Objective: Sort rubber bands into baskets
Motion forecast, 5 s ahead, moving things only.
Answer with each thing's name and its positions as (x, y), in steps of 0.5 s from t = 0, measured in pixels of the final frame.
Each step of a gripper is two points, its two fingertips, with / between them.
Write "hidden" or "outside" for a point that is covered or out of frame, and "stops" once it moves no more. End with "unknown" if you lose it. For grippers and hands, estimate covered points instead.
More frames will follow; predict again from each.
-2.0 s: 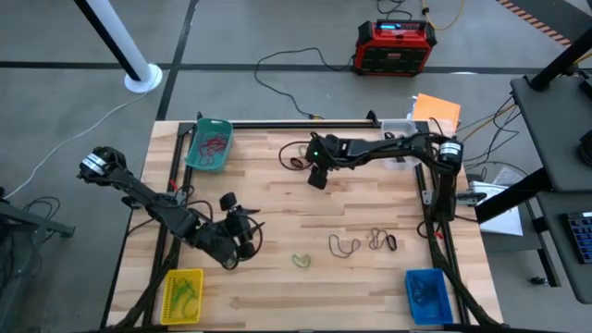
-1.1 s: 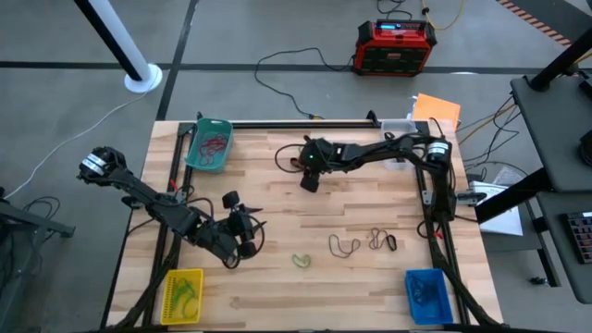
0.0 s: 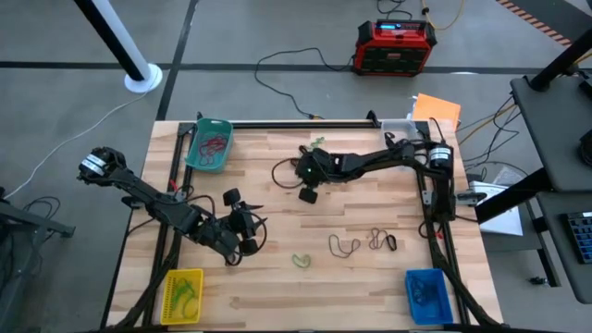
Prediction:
red rubber band: hidden hidden (309, 164) hidden hidden (292, 241) (286, 243) (286, 244) (285, 240) (284, 237) (277, 219)
robot's left gripper: (263, 207)/(267, 217) (264, 208)/(268, 218) (266, 211)/(270, 221) (282, 241)/(281, 252) (288, 242)/(286, 254) (287, 230)/(288, 249) (290, 232)/(290, 251) (291, 231)/(292, 250) (292, 231)/(292, 247) (291, 233)/(291, 233) (279, 217)/(279, 217)
robot's right gripper: (300, 177)/(300, 177) (296, 189)/(296, 189) (318, 196)/(318, 196) (336, 214)/(336, 214) (317, 237)/(317, 237) (295, 234)/(295, 234) (287, 235)/(287, 235) (285, 235)/(285, 235) (283, 238)/(283, 238) (283, 237)/(283, 237) (284, 215)/(284, 214)

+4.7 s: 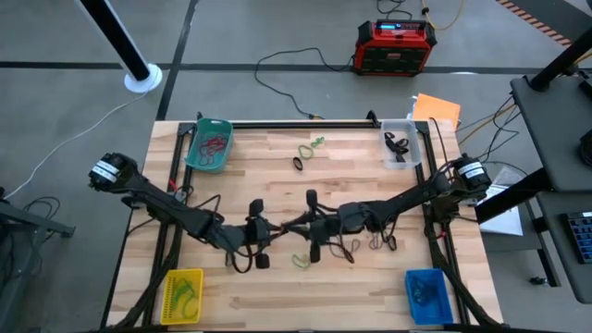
red rubber band: (283, 236) (273, 208) hidden hidden hidden hidden (214, 145) stops
robot's left gripper: (289, 231)/(289, 231) (273, 209)/(273, 209) (250, 167)/(250, 168) (210, 148)/(210, 148) (204, 146)/(209, 149) (220, 154)/(227, 159) (245, 190)/(250, 198) (241, 185)/(246, 193) (237, 183)/(241, 191) stops
robot's right gripper: (282, 226)/(282, 226) (287, 201)/(288, 196) (290, 198)/(294, 187) (291, 197)/(295, 186) (293, 196)/(297, 185) (298, 195)/(303, 185) (302, 180)/(308, 171) (295, 166)/(302, 159) (294, 165)/(301, 159) (293, 169)/(300, 163) (297, 166)/(297, 165)

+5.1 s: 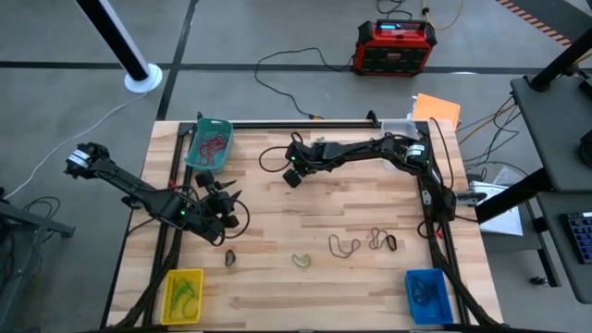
robot's left gripper: (237, 182)/(241, 190) (237, 182)/(241, 191) (238, 183)/(242, 191) (238, 183)/(242, 191) (238, 183)/(242, 191) (239, 183)/(243, 191) (239, 183)/(244, 192) (247, 199)/(251, 207) (266, 230)/(267, 240) (290, 247)/(289, 256) (298, 256)/(296, 265)
robot's right gripper: (297, 166)/(297, 166) (325, 172)/(325, 172) (363, 137)/(363, 137) (394, 142)/(394, 142) (395, 141)/(396, 141) (392, 143)/(396, 142) (386, 145)/(396, 142) (354, 162)/(361, 157) (330, 197)/(334, 189) stops

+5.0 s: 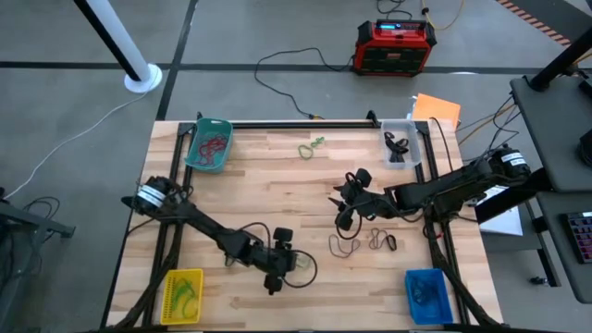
green rubber band: (301, 261) (301, 261) (294, 256) hidden hidden hidden hidden hidden (186, 289) stops
robot's left gripper: (298, 256)/(296, 265) (300, 261)/(299, 266) (294, 260)/(294, 260) (230, 274)/(230, 274) (178, 295)/(178, 295) (181, 294)/(181, 294) (183, 287)/(186, 295) (237, 260)/(237, 271) (254, 237)/(253, 243) (247, 205)/(248, 210) (245, 201)/(247, 206)
robot's right gripper: (329, 197)/(333, 189) (329, 198)/(333, 189) (331, 198)/(335, 190) (331, 198)/(335, 190) (331, 198)/(335, 190) (329, 198)/(334, 190) (321, 200)/(324, 189) (323, 202)/(326, 193) (328, 202)/(331, 194) (345, 223)/(350, 215) (342, 244)/(347, 234)

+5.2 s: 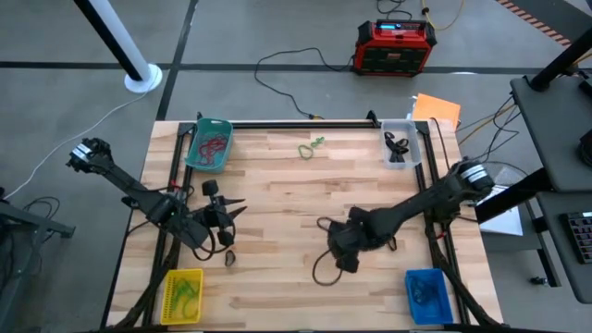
robot's right gripper: (342, 249)/(345, 238) (344, 257)/(346, 245) (345, 259)/(346, 250) (344, 254)/(344, 254) (340, 256)/(340, 256) (339, 263)/(340, 260) (338, 264)/(339, 253) (341, 261)/(344, 251) (340, 264)/(342, 254) (331, 244)/(334, 234) (333, 246)/(334, 241)

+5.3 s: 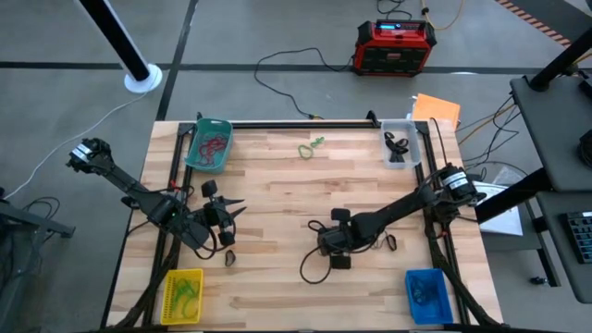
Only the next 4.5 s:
robot's left gripper: (245, 202)/(246, 206) (245, 202)/(246, 206) (245, 202)/(247, 207) (245, 202)/(247, 207) (245, 202)/(247, 207) (256, 231)/(256, 236) (226, 241)/(229, 246) (228, 250)/(236, 257) (226, 256)/(235, 261) (226, 256)/(234, 262)
robot's right gripper: (333, 244)/(333, 244) (341, 257)/(341, 257) (412, 287)/(412, 287) (432, 290)/(432, 290) (429, 290)/(434, 285) (349, 257)/(351, 248) (342, 238)/(343, 230) (338, 218)/(339, 208) (331, 211)/(331, 202) (333, 214)/(334, 204)

